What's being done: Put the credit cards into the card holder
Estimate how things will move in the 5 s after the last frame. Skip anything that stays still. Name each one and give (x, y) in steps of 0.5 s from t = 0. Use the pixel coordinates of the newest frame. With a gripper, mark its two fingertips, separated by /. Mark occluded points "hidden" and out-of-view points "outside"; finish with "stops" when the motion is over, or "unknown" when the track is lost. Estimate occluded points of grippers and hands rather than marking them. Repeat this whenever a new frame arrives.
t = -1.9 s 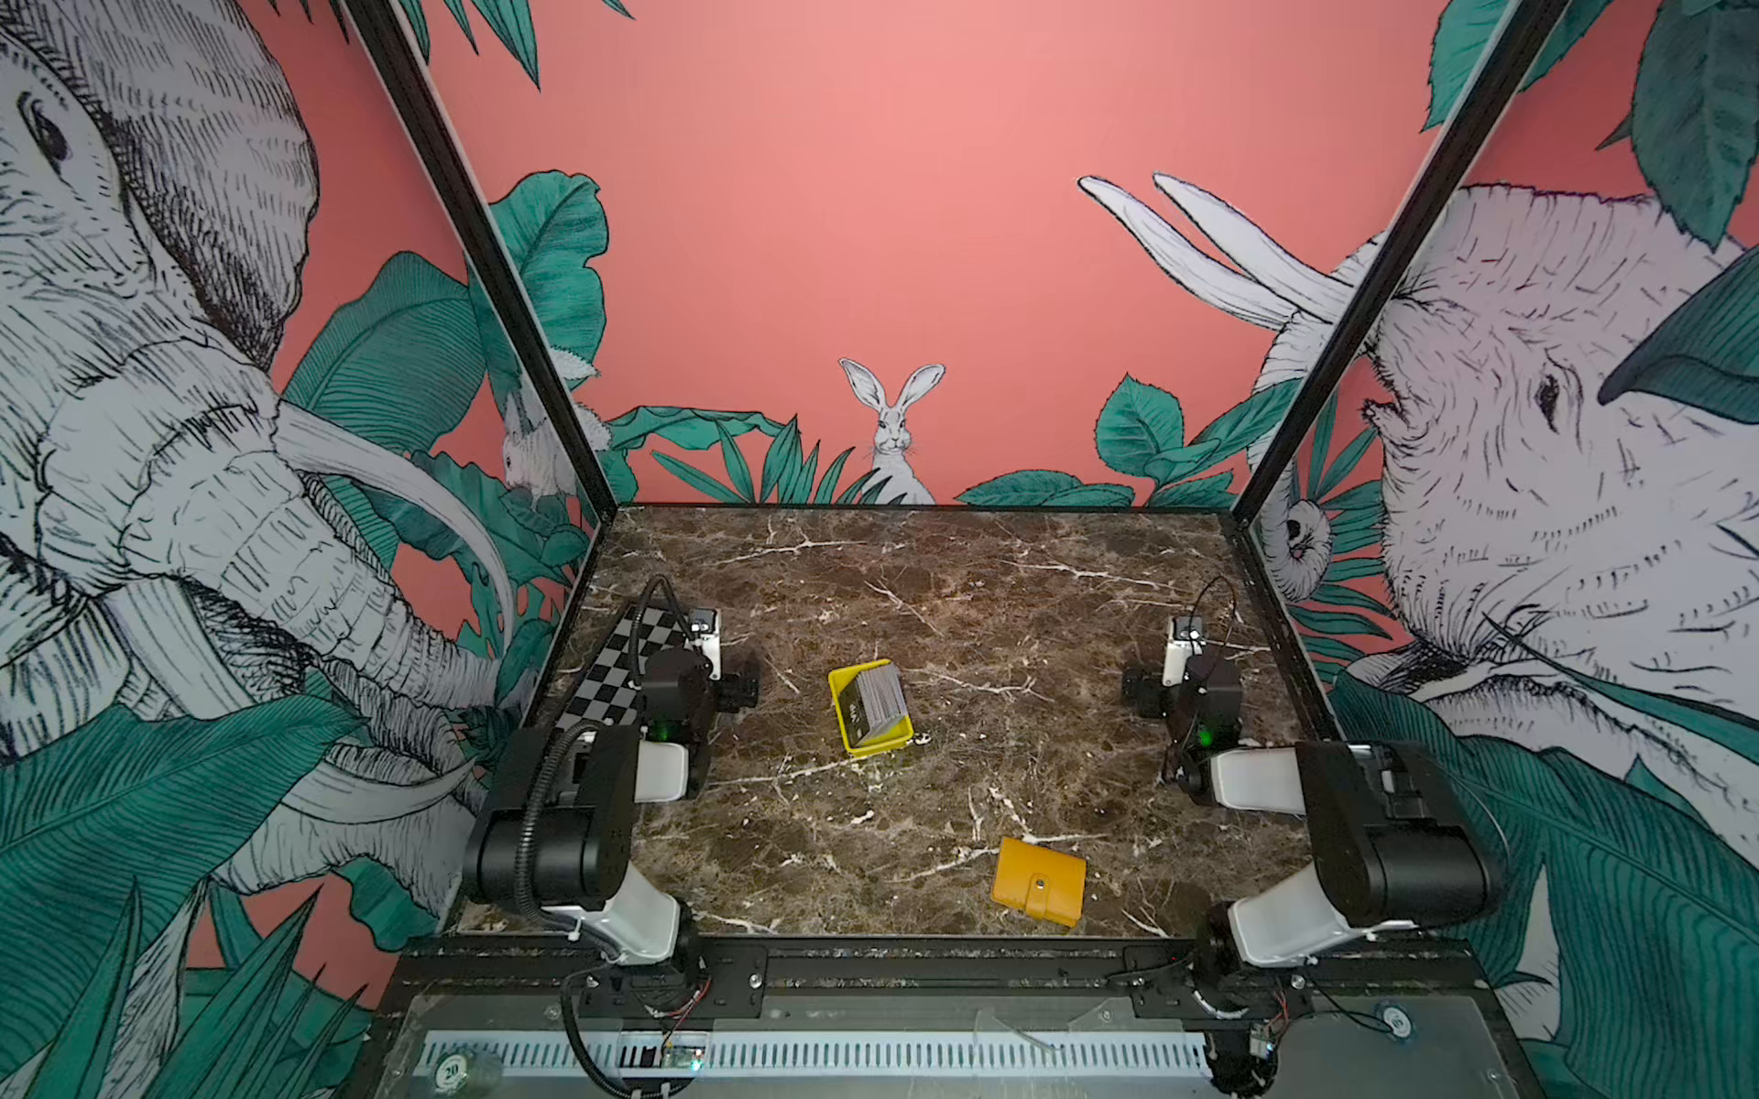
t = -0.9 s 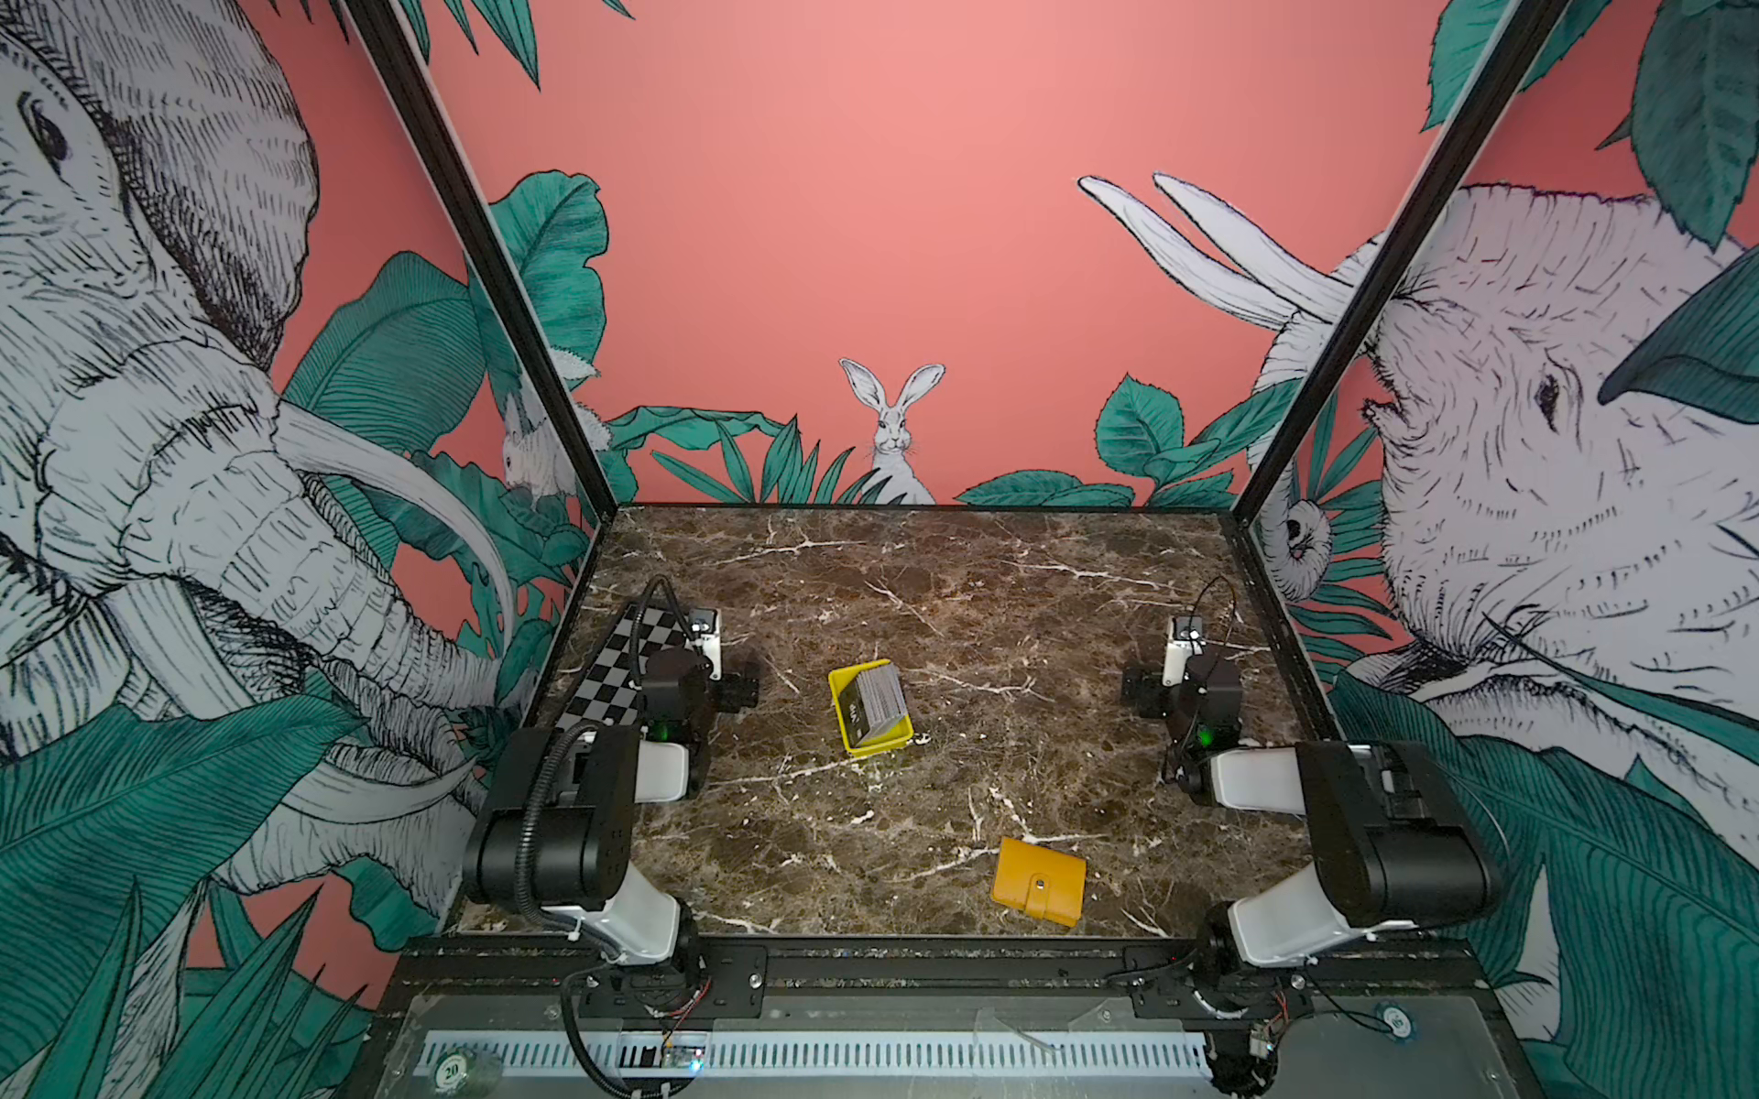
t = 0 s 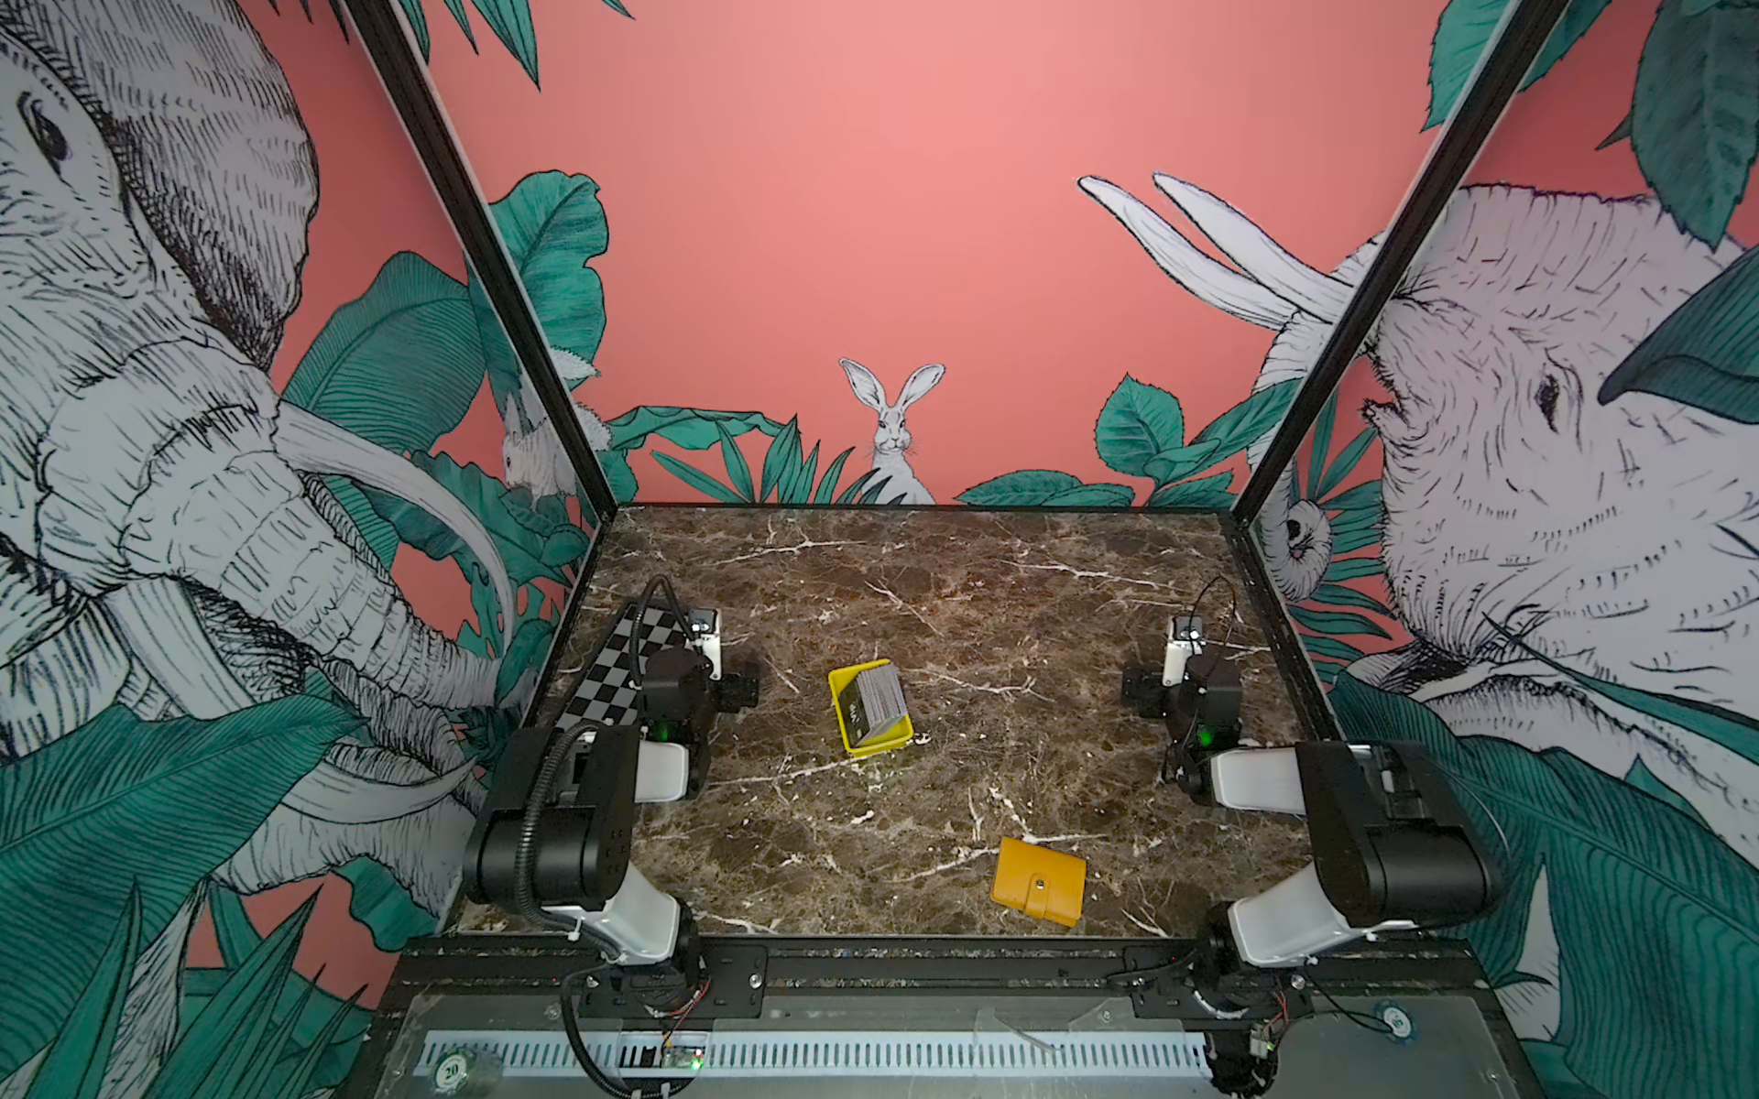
robot's left gripper: (688, 648)/(749, 654) (687, 648)/(749, 654) (684, 648)/(746, 654) (677, 642)/(742, 647) (695, 620)/(763, 628) (731, 653)/(795, 655) (794, 700)/(851, 702) (814, 726)/(868, 722) stops
robot's right gripper: (1131, 659)/(1193, 663) (1131, 659)/(1193, 663) (1131, 656)/(1194, 661) (1137, 652)/(1201, 657) (1155, 620)/(1221, 634) (1108, 657)/(1173, 666) (1043, 769)/(1104, 761) (1049, 847)/(1099, 839) (1047, 880)/(1087, 870) (1057, 906)/(1092, 900) (1030, 895)/(1054, 894)

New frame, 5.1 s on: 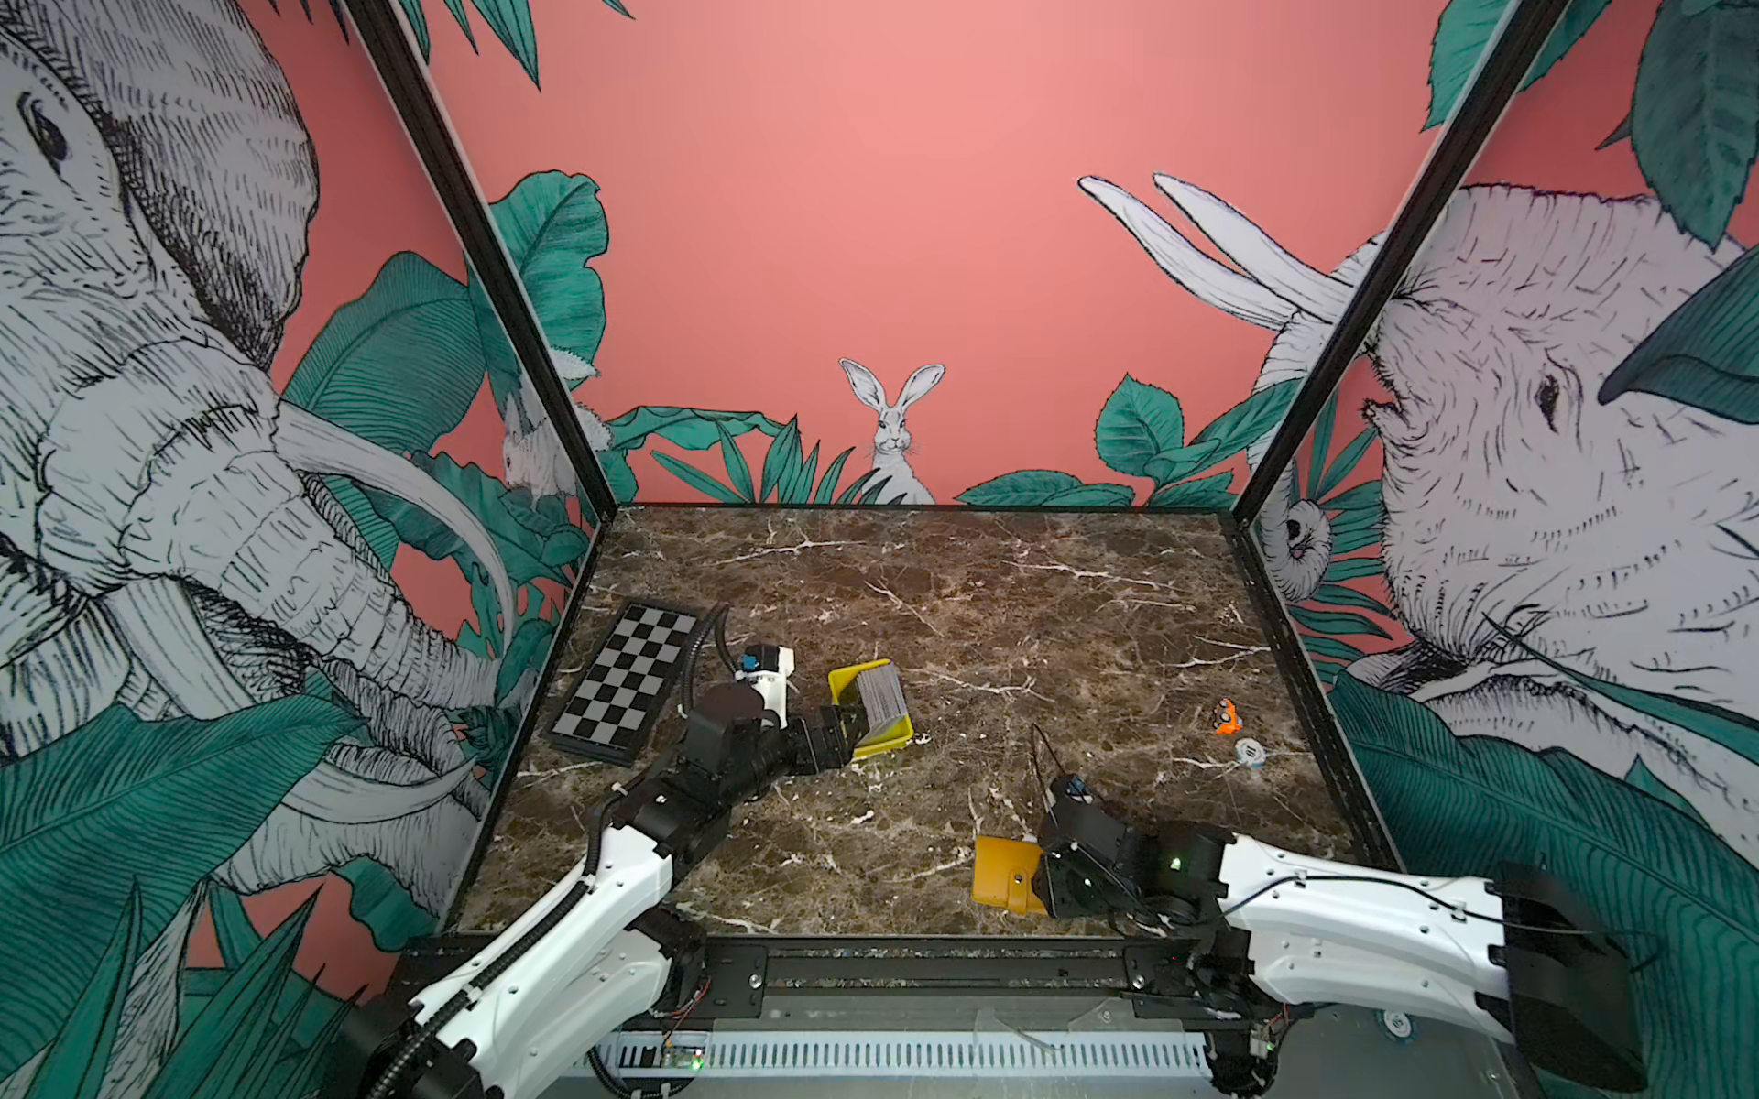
orange card holder: (1017, 876) (979, 849) (970, 844) (962, 840) (959, 838) stops
robot's left gripper: (811, 718)/(864, 713) (816, 720)/(867, 716) (828, 725)/(876, 720) (829, 725)/(877, 721) (830, 722)/(879, 719) (835, 725)/(883, 723) (843, 727)/(888, 727) (859, 756)/(902, 758) (878, 799)/(916, 802) (883, 827)/(920, 828) (893, 831)/(925, 828)
robot's right gripper: (1025, 890)/(1046, 890) (988, 853)/(1005, 854) (964, 822)/(984, 822) (981, 855)/(999, 850) (976, 894)/(986, 890) (985, 865)/(995, 863) (976, 817)/(985, 817) (975, 827)/(984, 826) (996, 851)/(1004, 851) (976, 823)/(980, 823) (974, 822)/(981, 821)

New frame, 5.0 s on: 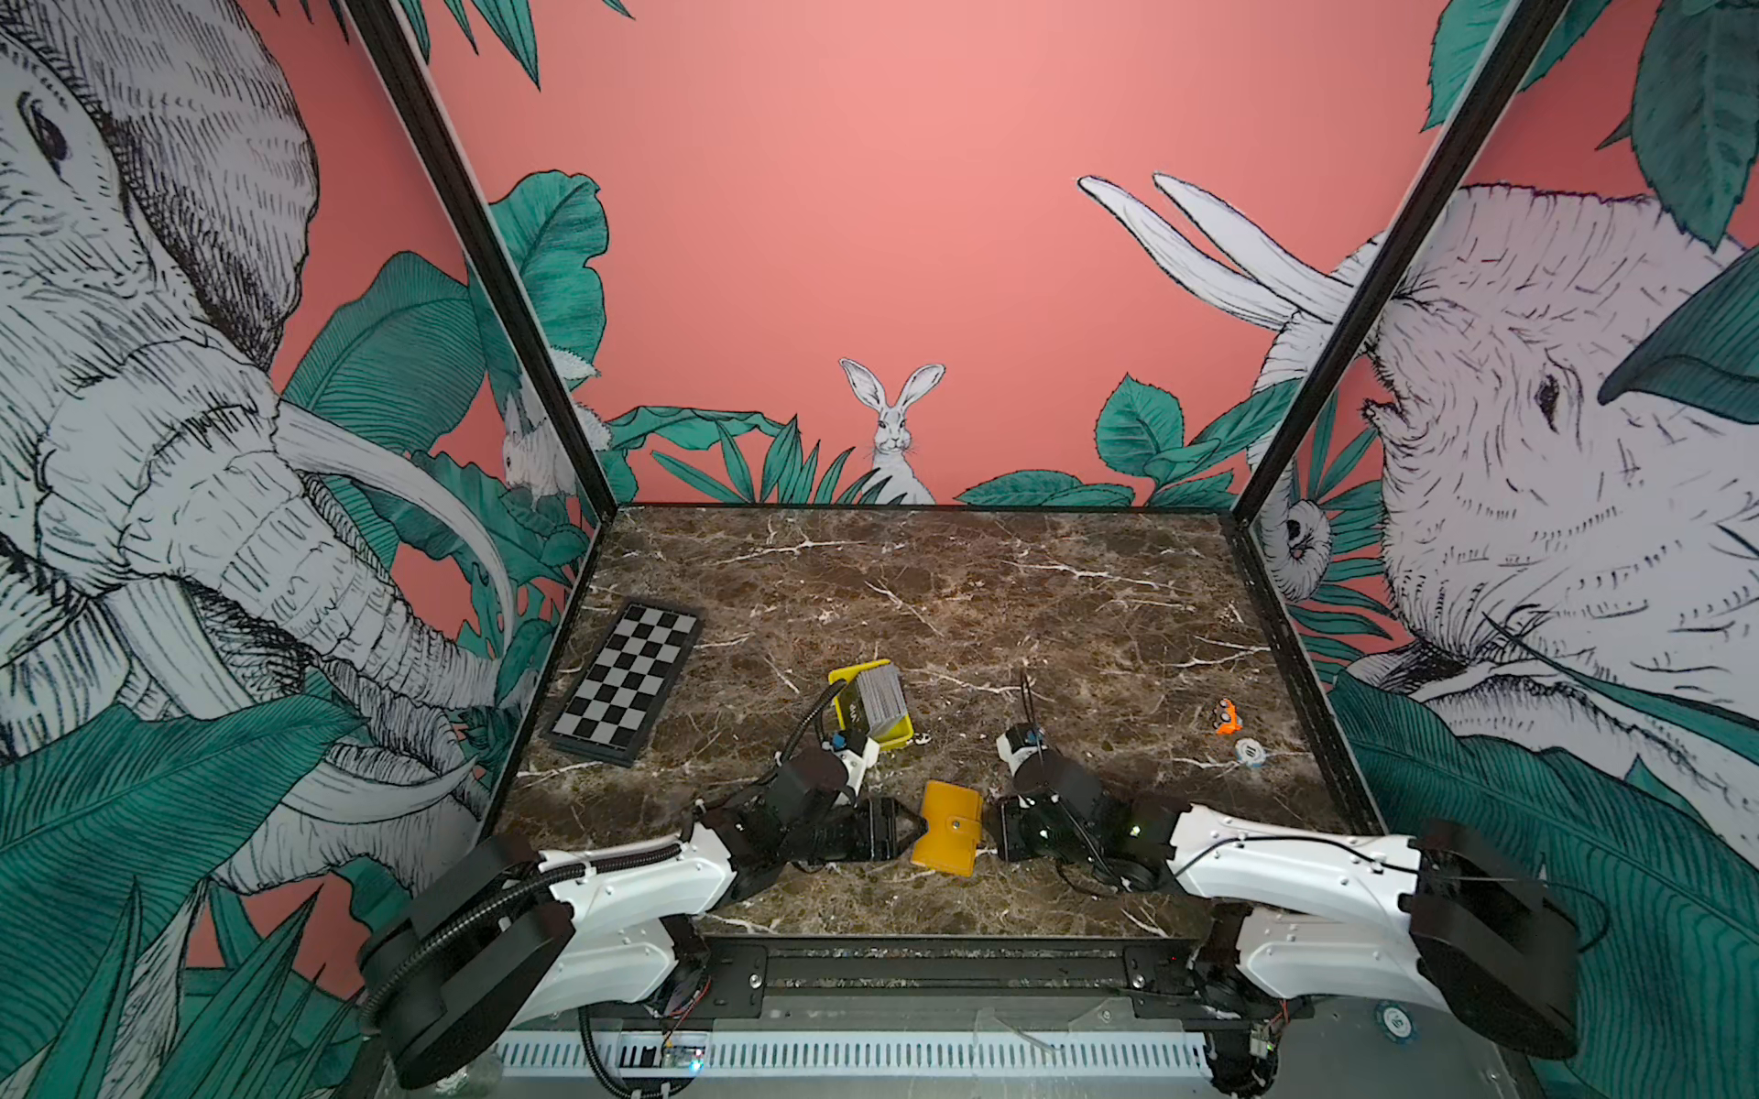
robot's left gripper: (893, 831)/(925, 828) (900, 835)/(931, 831) (910, 836)/(940, 831) (923, 833)/(951, 827) (928, 826)/(949, 822) (933, 828)/(941, 826) (938, 825)/(940, 824) stops

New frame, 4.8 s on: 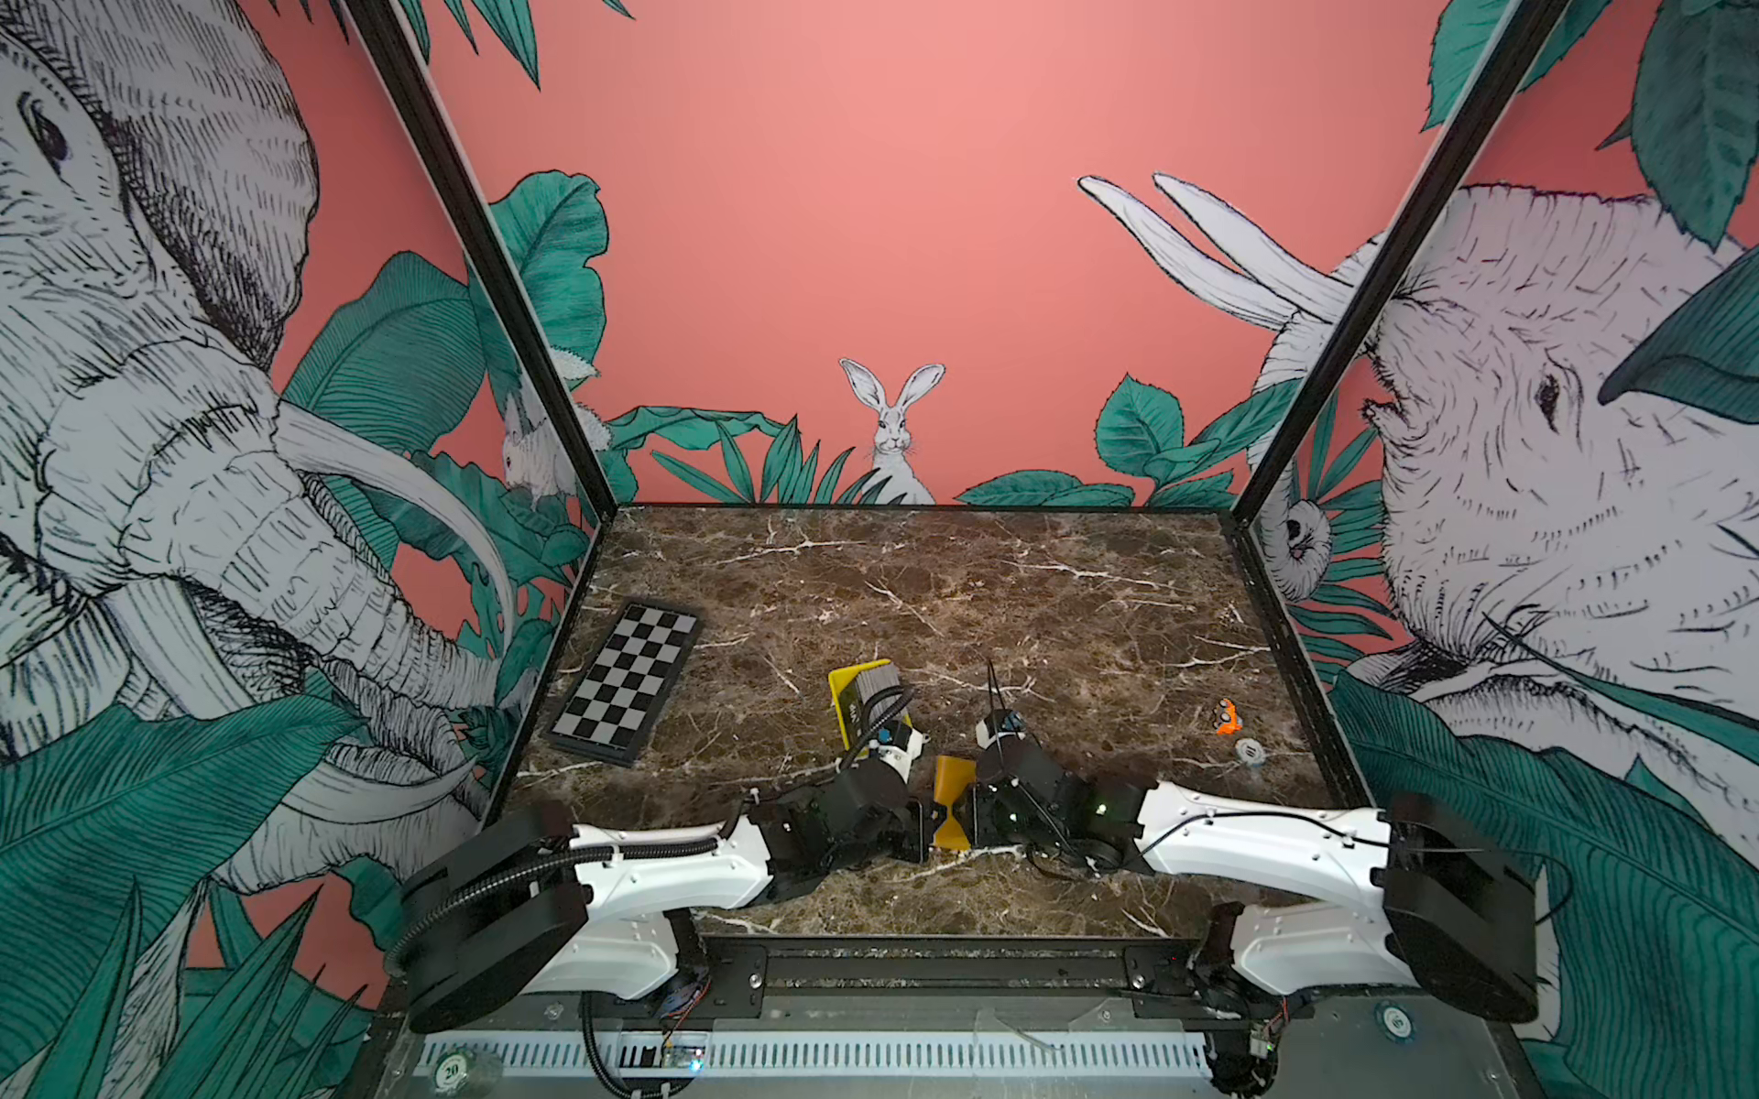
orange card holder: (956, 805) (956, 803) (956, 802) (957, 802) (959, 804) (960, 809) (969, 813) (991, 811) stops
robot's left gripper: (943, 813)/(945, 814) (947, 812)/(948, 812) (947, 814)/(949, 814) (949, 814)/(950, 814) (949, 814)/(951, 814) (948, 815)/(949, 815) (935, 826)/(946, 825) (924, 825)/(958, 821) (936, 814)/(975, 809) (937, 819)/(977, 814) (943, 813)/(991, 808)
robot's right gripper: (947, 811)/(966, 811) (961, 804)/(971, 804) (959, 804)/(966, 804) (959, 803)/(965, 803) (969, 801)/(970, 801) (987, 800)/(988, 800) (1008, 809)/(1008, 809) (1023, 798)/(1024, 798) (1010, 784)/(1010, 784) stops

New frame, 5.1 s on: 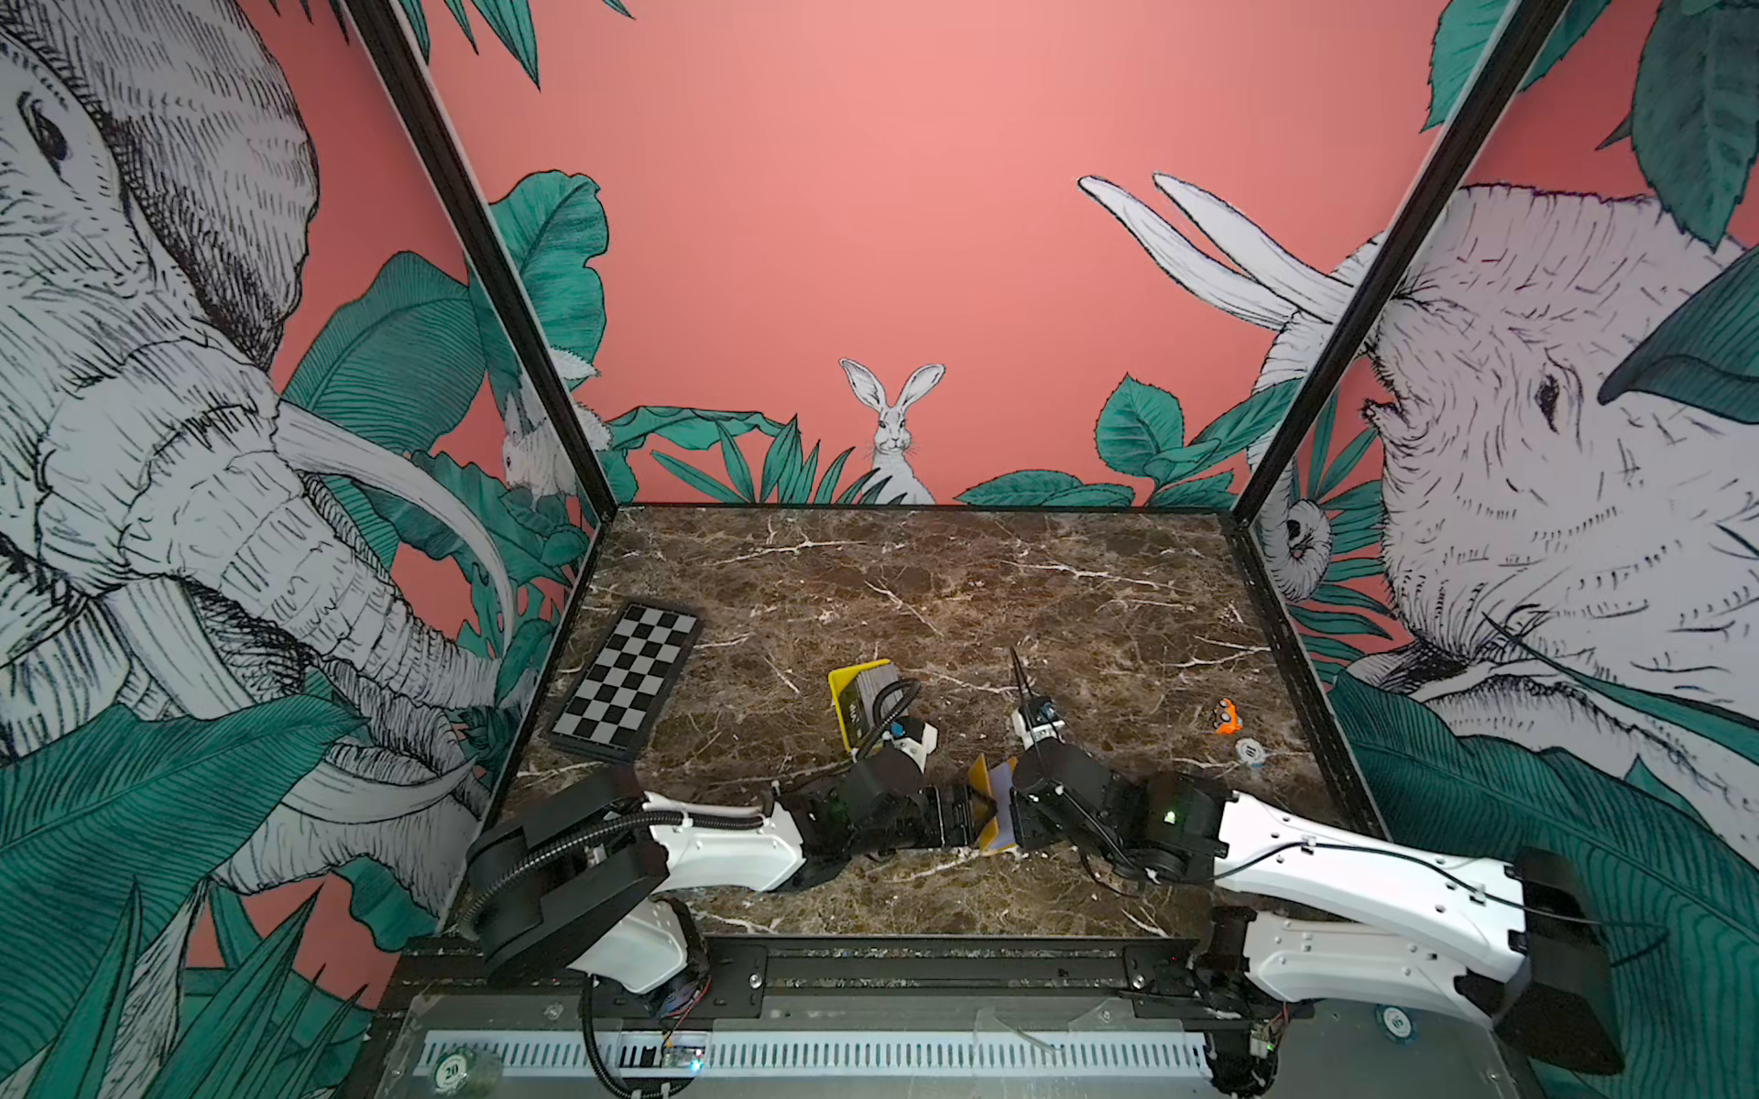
robot's left gripper: (946, 811)/(994, 807) (950, 813)/(996, 810) (924, 813)/(962, 809) (916, 819)/(949, 815) (920, 827)/(949, 824) (909, 818)/(938, 814) (898, 808)/(926, 804) (925, 817)/(947, 814) (942, 816)/(955, 814) stops
robot's right gripper: (1010, 794)/(1010, 793) (1013, 790)/(1014, 790) (1024, 794)/(1025, 794) (1018, 804)/(1042, 800) (970, 798)/(990, 795) (958, 820)/(977, 817) (971, 813)/(987, 810) (970, 800)/(984, 798) (969, 776)/(985, 775) (984, 827)/(998, 827) (1015, 845)/(1022, 845)

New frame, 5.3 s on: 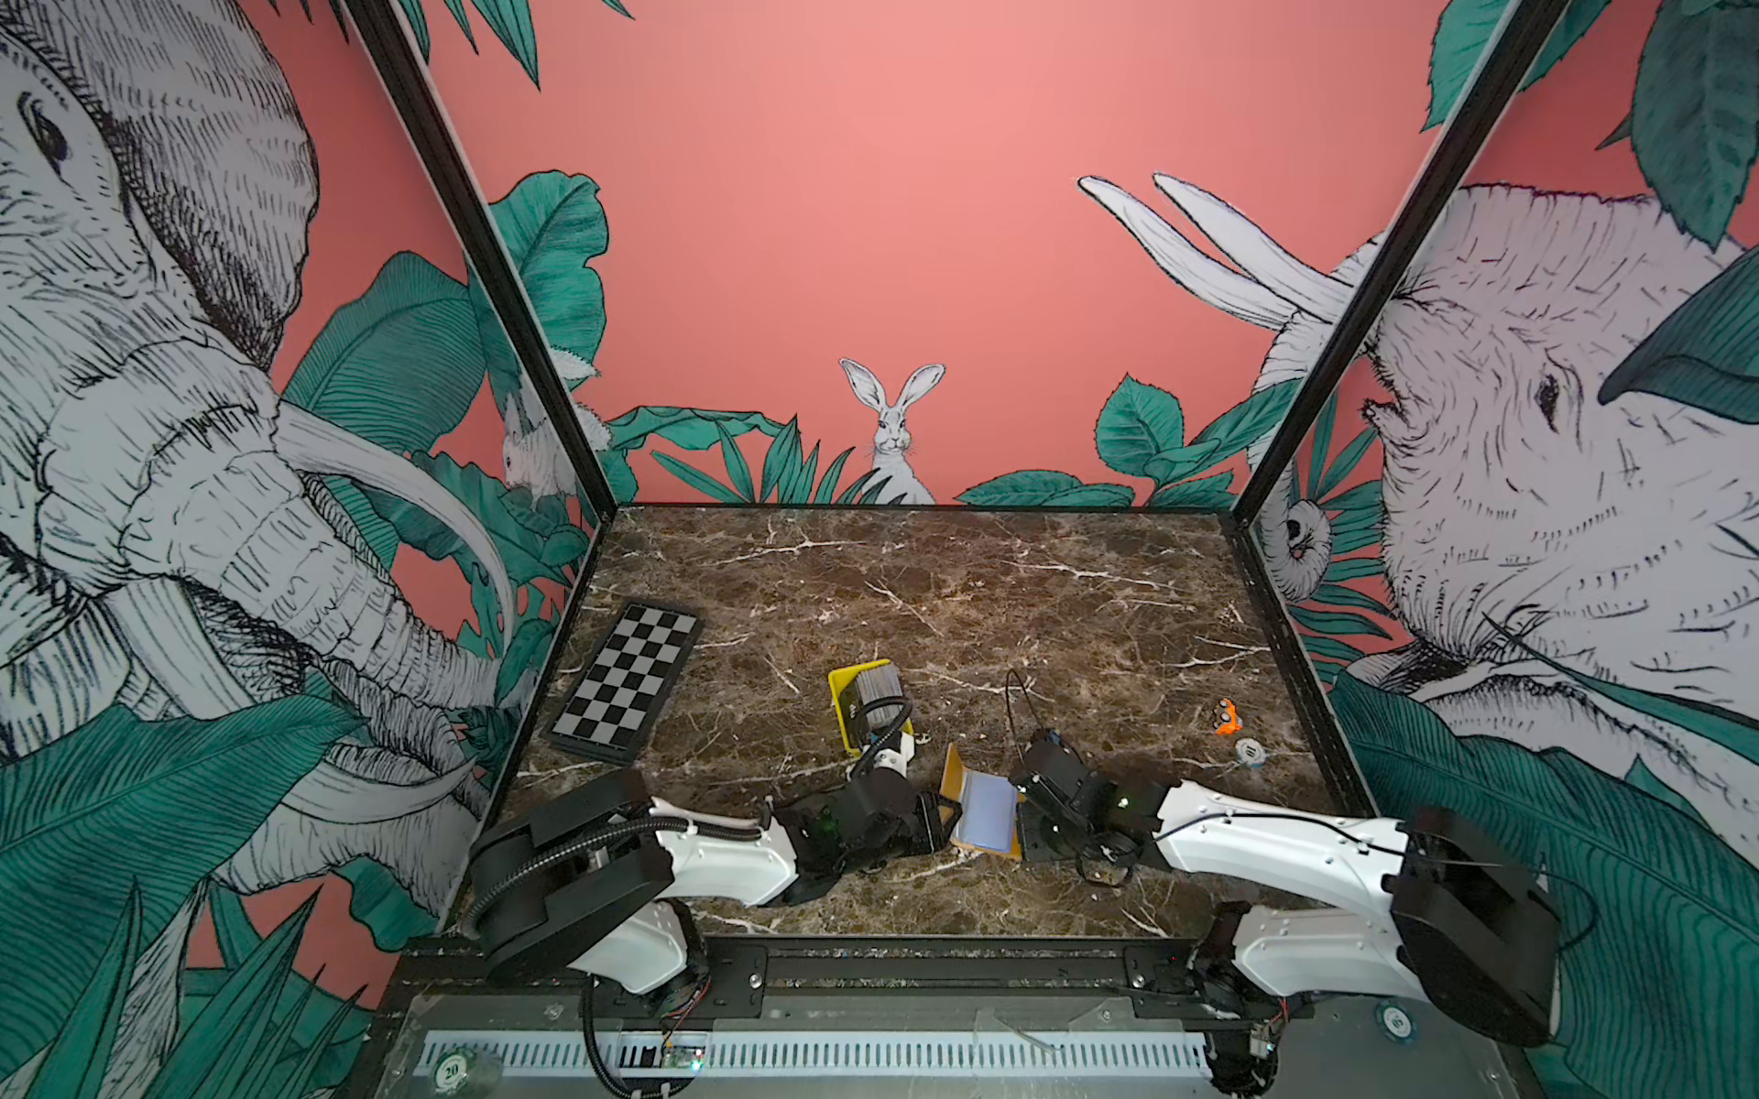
orange card holder: (984, 808) (973, 800) (959, 789) stops
robot's left gripper: (938, 812)/(960, 809) (917, 818)/(945, 814) (905, 806)/(935, 801) (905, 812)/(933, 808) (896, 822)/(926, 821) (906, 803)/(922, 805) (917, 805)/(927, 806) (922, 803)/(932, 804) (924, 806)/(936, 805) (930, 795)/(941, 795) (926, 791)/(937, 791)
robot's right gripper: (1018, 835)/(1023, 835) (1017, 817)/(1022, 817) (998, 785)/(1003, 784) (984, 782)/(991, 781) (918, 790)/(925, 789) (907, 808)/(912, 808) (935, 797)/(937, 796) (953, 801)/(955, 801) (984, 790)/(988, 790) (990, 801)/(995, 801) (958, 779)/(963, 779)

